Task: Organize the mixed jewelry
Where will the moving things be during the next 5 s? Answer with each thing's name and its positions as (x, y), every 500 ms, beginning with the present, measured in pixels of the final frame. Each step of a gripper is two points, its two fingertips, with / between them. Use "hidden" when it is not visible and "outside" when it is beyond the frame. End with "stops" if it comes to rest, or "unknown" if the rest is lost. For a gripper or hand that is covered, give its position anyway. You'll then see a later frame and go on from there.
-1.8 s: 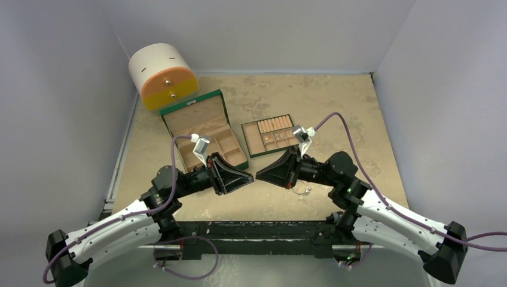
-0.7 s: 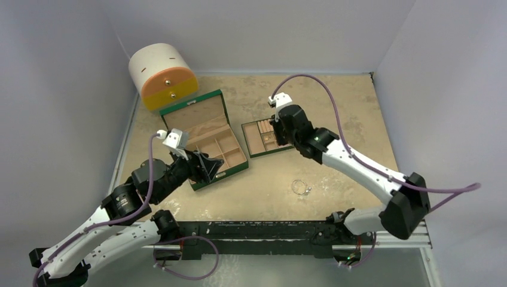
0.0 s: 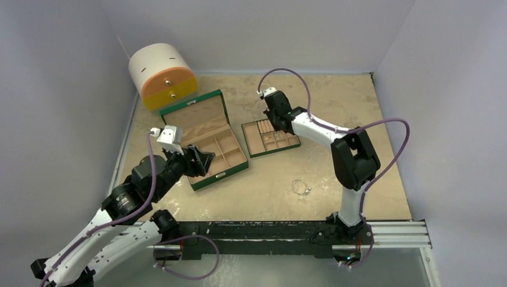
robot's right gripper: (280, 122)/(280, 122) (279, 122)/(279, 122) (277, 123)/(277, 123) (276, 123)/(276, 123) (275, 122)/(279, 121) (283, 129)/(288, 128) (290, 167)/(296, 166) (300, 188)/(306, 188) (302, 193)/(311, 195) (299, 191)/(306, 192) (302, 190)/(302, 190)

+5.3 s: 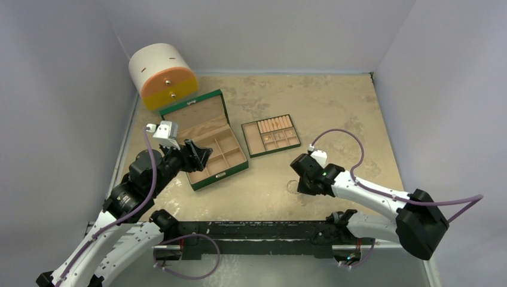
silver bracelet: (295, 187) (295, 187) (295, 187) (293, 187) (294, 185) (292, 175) (267, 152) (234, 151) (227, 158) (232, 160) (233, 159)
robot's left gripper: (196, 146)/(211, 149) (196, 146)/(211, 149) (196, 147)/(212, 149) (196, 147)/(212, 149) (196, 147)/(211, 149) (196, 147)/(211, 149) (193, 146)/(209, 148) (181, 145)/(197, 145) (175, 145)/(191, 143) stops
robot's right gripper: (301, 188)/(304, 189) (300, 180)/(311, 182) (296, 180)/(304, 181) (298, 183)/(303, 184) (299, 186)/(299, 186) (296, 177)/(296, 177) (276, 151)/(276, 151) (237, 145)/(237, 145) (233, 153)/(233, 153) (240, 157)/(241, 156) (236, 153)/(240, 152)

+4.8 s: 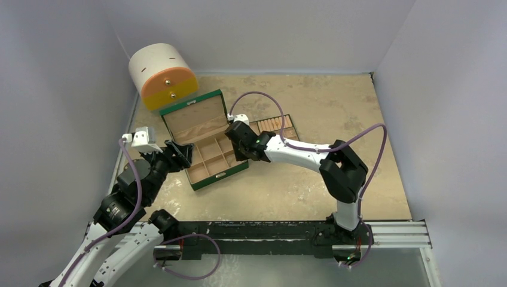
robot's right gripper: (238, 154)/(241, 153) (233, 146)/(238, 144) (262, 128)/(269, 126) (275, 137)/(282, 136) (262, 135)/(268, 134) (258, 134)/(264, 133) (258, 133)/(262, 132) (259, 130)/(263, 130) (259, 134)/(263, 133) (259, 137)/(262, 137) (260, 136)/(260, 136)

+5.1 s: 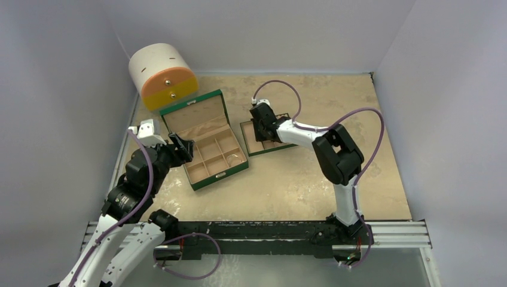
green jewelry box: (204, 140) (204, 140) (204, 140) (204, 140) (204, 140) (204, 140) (204, 141) (201, 144) (199, 146) stops
green divided jewelry tray: (269, 134) (256, 138) (240, 142) (223, 148) (219, 149) (215, 150) (212, 152) (209, 158) (209, 162) stops
robot's left gripper: (175, 144)/(192, 140) (175, 144)/(191, 140) (169, 144)/(186, 140) (147, 149)/(162, 142) stops
robot's right gripper: (260, 136)/(260, 136) (258, 130)/(258, 130) (242, 141)/(242, 141) (218, 150)/(218, 150) (209, 153)/(209, 153) (207, 154)/(207, 154) (203, 156)/(203, 156) (200, 163)/(200, 163) (198, 168)/(198, 168) (195, 172)/(199, 170) (204, 157)/(211, 153)

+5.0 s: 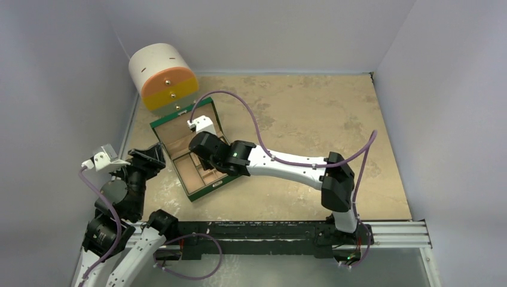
green jewelry box: (197, 149) (197, 149) (197, 149) (197, 149) (197, 149) (218, 143) (248, 140) (260, 140) stops
green divided jewelry tray: (208, 165) (208, 165) (208, 165) (208, 165) (208, 165) (225, 159) (252, 157) (263, 157) stops
small gold ring: hidden (213, 151) (213, 151) (213, 151) (213, 151) (233, 146) (261, 144) (273, 145) stops
robot's left gripper: (144, 150)/(159, 142) (147, 150)/(162, 142) (147, 150)/(162, 141) (147, 149)/(163, 141) (148, 149)/(163, 141) (148, 149)/(163, 141) (148, 149)/(164, 141) (149, 149)/(165, 140) (150, 149)/(165, 140) (151, 148)/(167, 140) (159, 147)/(175, 140)
robot's right gripper: (204, 157)/(211, 154) (233, 148)/(241, 145) (230, 148)/(237, 146) (232, 154)/(237, 152) (235, 155)/(235, 155) (250, 154)/(250, 154) (282, 154)/(282, 154) (292, 159)/(292, 159) (292, 145)/(302, 146) (316, 112)/(322, 113) (299, 105)/(299, 105)

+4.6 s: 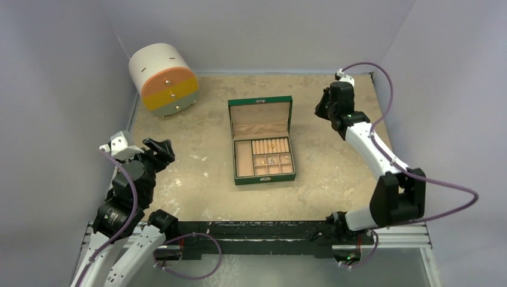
green jewelry box: (262, 140) (262, 142) (262, 144) (263, 150) (265, 158) stops
robot's left gripper: (152, 148)/(168, 140) (161, 147)/(177, 141) (165, 147)/(182, 141) stops
robot's right gripper: (317, 108)/(319, 108) (294, 106)/(294, 106) (284, 107)/(284, 107) (285, 117)/(285, 117) (283, 131)/(283, 131) (269, 150)/(269, 150) (267, 167)/(267, 167) (265, 168)/(265, 168) (266, 168)/(266, 168) (274, 153)/(298, 148) (302, 154)/(328, 155)

